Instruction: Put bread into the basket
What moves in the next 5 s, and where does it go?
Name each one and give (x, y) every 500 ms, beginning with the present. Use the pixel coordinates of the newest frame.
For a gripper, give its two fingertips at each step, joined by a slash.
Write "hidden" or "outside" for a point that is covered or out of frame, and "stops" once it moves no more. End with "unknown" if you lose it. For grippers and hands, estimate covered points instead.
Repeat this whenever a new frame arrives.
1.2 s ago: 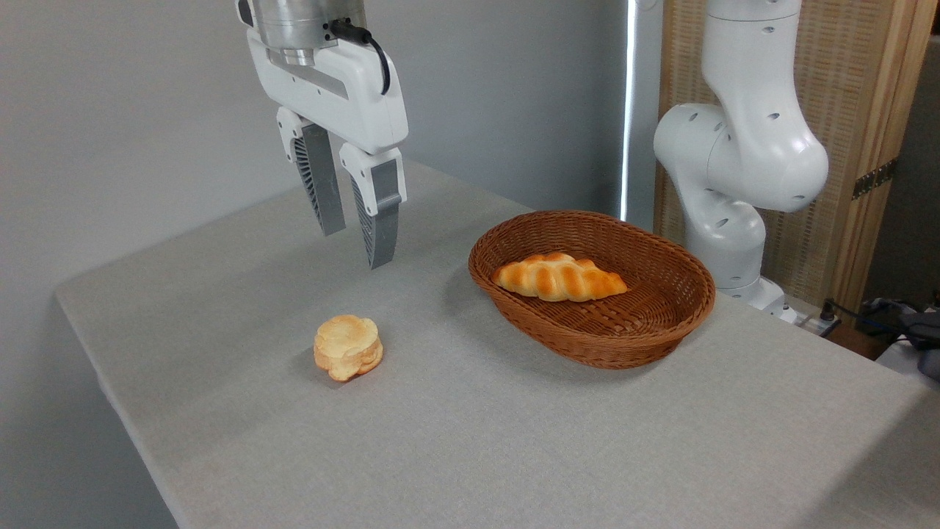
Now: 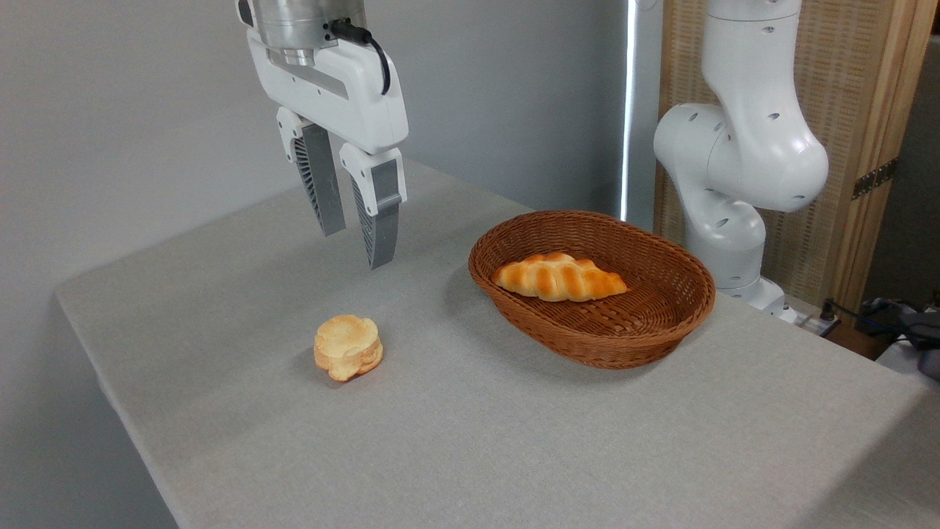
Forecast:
round knotted bread roll: (348, 347) (348, 347) (348, 347) (348, 347) (348, 347) (347, 349) (346, 352) (346, 353) (355, 329) (395, 274) (470, 228)
robot gripper: (379, 266)/(333, 232) (370, 283)/(329, 248) (360, 304)/(325, 269) (363, 325)/(335, 288) (366, 344)/(345, 307) (360, 352)/(343, 316) (353, 361)/(341, 325) (350, 361)/(342, 335) (357, 333)/(352, 319) (398, 276)/(392, 264) (476, 230)/(467, 219)

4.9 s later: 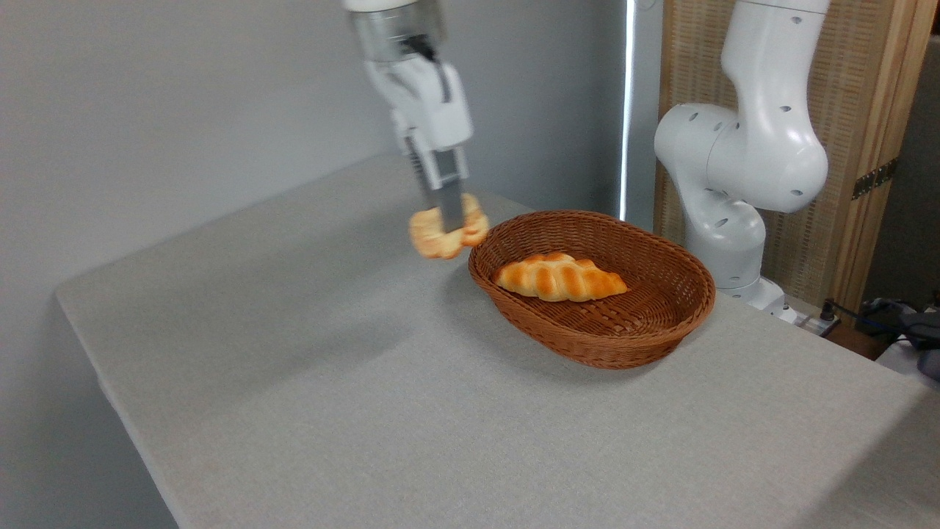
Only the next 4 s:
round knotted bread roll: (448, 228) (559, 230) (607, 261) (640, 301) (647, 309) stops
robot gripper: (454, 229)/(445, 219) (565, 233)/(555, 221) (600, 253)/(588, 235) (604, 263)/(584, 233) (524, 253)/(493, 220) (427, 244)/(387, 211) (363, 255)/(316, 225) (359, 248)/(310, 217) (369, 248)/(323, 216)

